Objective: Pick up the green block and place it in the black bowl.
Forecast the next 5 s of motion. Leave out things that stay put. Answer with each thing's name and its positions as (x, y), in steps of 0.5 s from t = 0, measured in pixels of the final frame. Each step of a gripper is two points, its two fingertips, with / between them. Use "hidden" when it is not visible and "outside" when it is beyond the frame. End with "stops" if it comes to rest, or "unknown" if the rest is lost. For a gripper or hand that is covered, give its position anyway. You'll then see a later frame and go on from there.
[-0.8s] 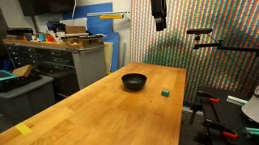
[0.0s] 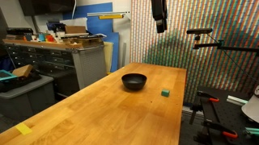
gripper: (164, 30)/(161, 33) (166, 38)/(162, 42) (167, 49)/(162, 55) (172, 59)/(168, 67) (175, 68)/(170, 76) (173, 74)/(168, 81) (171, 79)/(166, 86) (169, 84)/(164, 92) (168, 87)/(163, 95) (167, 91)/(164, 97) (166, 93)/(163, 97)

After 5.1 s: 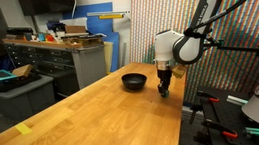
green block: (165, 94) (161, 85) (156, 76) (152, 68) (145, 70) (138, 73) (135, 77) (132, 79) (132, 82) stops
gripper: (166, 93)/(163, 97) (166, 90)/(163, 94) (162, 77)/(160, 81) (153, 68)/(150, 71) (144, 68)/(142, 70) (139, 73)/(136, 76) (136, 77)/(134, 80) (133, 79)/(130, 81) (133, 76)/(126, 80) (131, 72)/(123, 75) (136, 59)/(127, 62)

